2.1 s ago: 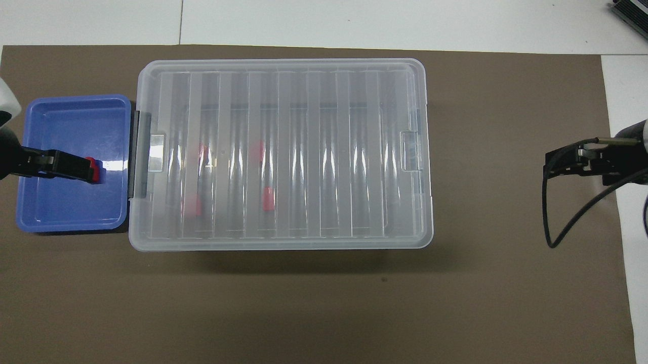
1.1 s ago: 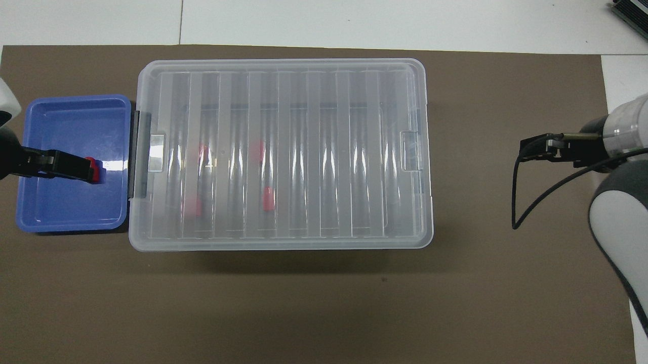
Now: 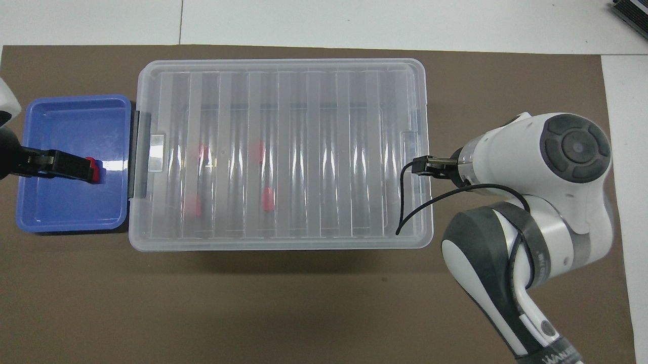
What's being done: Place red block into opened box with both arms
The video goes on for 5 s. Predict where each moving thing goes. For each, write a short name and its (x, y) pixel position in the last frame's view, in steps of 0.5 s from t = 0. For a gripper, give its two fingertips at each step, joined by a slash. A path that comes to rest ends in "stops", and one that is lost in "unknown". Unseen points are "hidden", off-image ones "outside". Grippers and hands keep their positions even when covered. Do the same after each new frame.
clear ribbed plastic lid: (282, 153) (282, 153) (284, 153) (285, 153) (285, 153) (286, 153) (317, 153) (351, 153) (374, 153) (385, 153) (388, 152)
robot's left gripper: (87, 173)/(30, 170) (87, 173)/(30, 170) (87, 173)/(30, 170) (87, 173)/(30, 170) (87, 173)/(30, 170) (87, 173)/(30, 170) (90, 174)/(33, 170) (83, 173)/(25, 170) (61, 167)/(2, 167) (59, 167)/(1, 167) (60, 159)/(2, 160)
robot's right gripper: (465, 177)/(422, 171) (468, 180)/(425, 175) (474, 183)/(431, 179) (475, 183)/(432, 179) (467, 181)/(423, 179) (468, 189)/(425, 186) (499, 189)/(455, 189) (532, 184)/(489, 190) (553, 181)/(512, 192) (562, 180)/(522, 194) (563, 175)/(522, 189)

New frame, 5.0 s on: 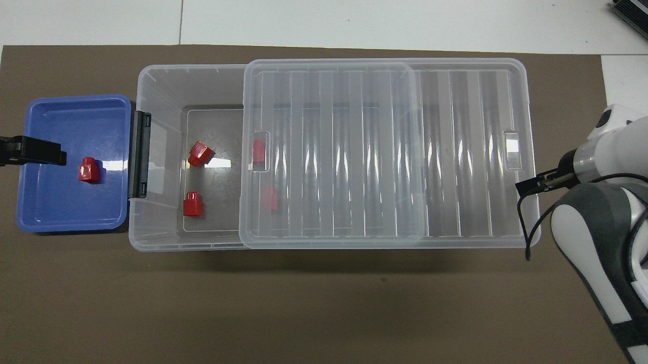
red block: (89, 170) (89, 170) (89, 170) (89, 170) (89, 169) (77, 164) (78, 155) (115, 147) (198, 154) (214, 166) (228, 173)
robot's left gripper: (59, 157)/(1, 158) (76, 140)/(29, 143) (96, 167)/(58, 172) (106, 170)/(69, 173) (100, 172)/(74, 172) (93, 171)/(80, 171) (45, 155)/(28, 156) (123, 141)/(105, 147) (209, 145)/(194, 152) (218, 166)/(204, 170) (233, 173)/(221, 176)
robot's right gripper: (563, 175)/(521, 188) (552, 168)/(504, 169) (576, 157)/(522, 151) (590, 167)/(534, 160) (594, 172)/(539, 163) stops

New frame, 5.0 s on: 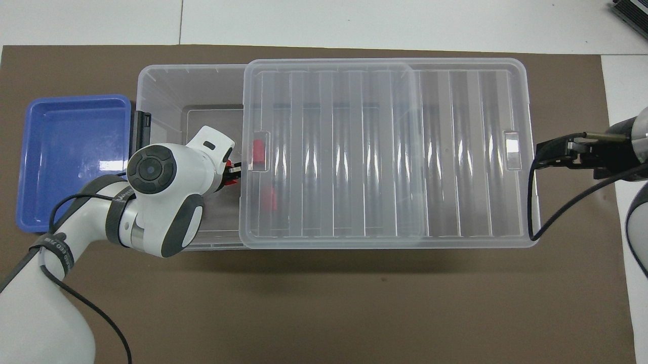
clear ribbed plastic lid: (388, 152) (388, 152) (388, 152) (388, 152) (388, 152) (388, 152) (388, 152) (388, 152) (384, 152) (346, 152) (311, 153)
robot's left gripper: (234, 173)/(222, 176) (237, 173)/(225, 176) (238, 172)/(226, 175) (244, 171)/(218, 178) (236, 167)/(207, 174) (191, 155)/(155, 163) (89, 152)/(48, 154) (37, 158)/outside (82, 157)/(29, 150) (59, 143)/(1, 136) (59, 138)/outside
robot's right gripper: (593, 172)/(538, 164) (593, 172)/(538, 164) (594, 172)/(538, 164) (607, 170)/(553, 158) (590, 159)/(545, 147) (577, 156)/(552, 150) (572, 158)/(557, 155) (557, 161)/(557, 160) (535, 160)/(534, 160) (498, 164)/(498, 164) (457, 171)/(457, 171)

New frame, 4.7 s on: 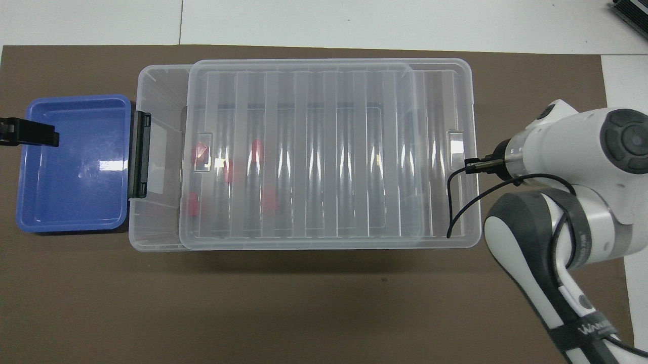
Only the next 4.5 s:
clear ribbed plastic lid: (330, 153) (301, 153) (292, 153) (290, 153) stops
robot's right gripper: (479, 166)/(479, 166) (450, 174)/(449, 174) (441, 176)/(441, 176) (439, 177)/(439, 177) (436, 178)/(436, 178) (445, 183)/(445, 183) (517, 176)/(496, 177) (588, 158)/(537, 156) (614, 155)/(560, 151) (610, 169)/(554, 163)

